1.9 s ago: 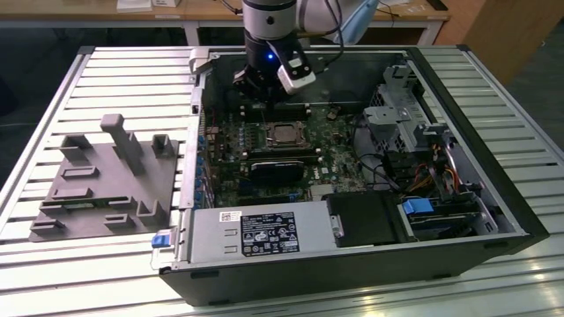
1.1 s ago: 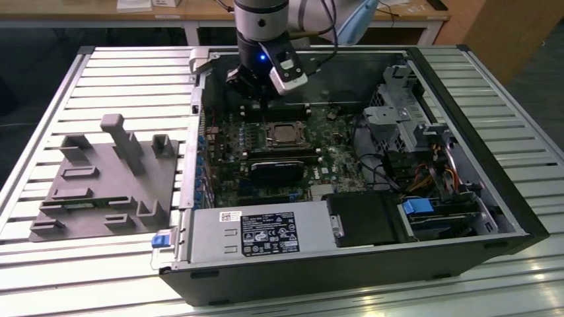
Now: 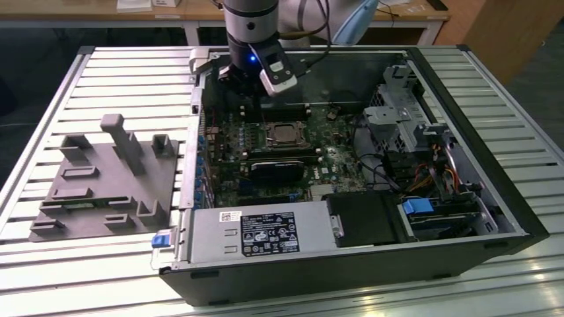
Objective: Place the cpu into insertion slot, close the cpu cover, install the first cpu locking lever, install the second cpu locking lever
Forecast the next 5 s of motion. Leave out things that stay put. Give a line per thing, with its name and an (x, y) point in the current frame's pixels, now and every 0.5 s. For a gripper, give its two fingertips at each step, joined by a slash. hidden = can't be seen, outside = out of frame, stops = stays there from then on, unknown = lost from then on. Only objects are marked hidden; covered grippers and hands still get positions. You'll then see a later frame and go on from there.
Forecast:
metal CPU cover: (264, 125) (272, 127) (285, 133) stops
CPU locking lever: (263, 114) (270, 114) (280, 116) stops
gripper: (258, 111)/(258, 111) (255, 110)/(255, 110) (253, 109)/(253, 109) (254, 108)/(254, 108) (261, 108)/(261, 108) (268, 108)/(268, 108) (270, 108)/(270, 108) (274, 108)/(274, 108) (278, 108)/(278, 108) stops

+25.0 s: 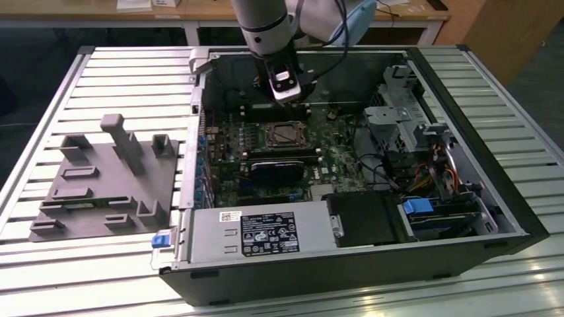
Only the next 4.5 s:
gripper: (292, 116)/(292, 116) (291, 116)/(291, 116) (286, 118)/(286, 118) (281, 119)/(280, 119) (277, 120)/(277, 120) (278, 120)/(277, 120) (281, 120)/(281, 120) (282, 122)/(282, 122) (283, 126)/(283, 126) (284, 129)/(284, 129)

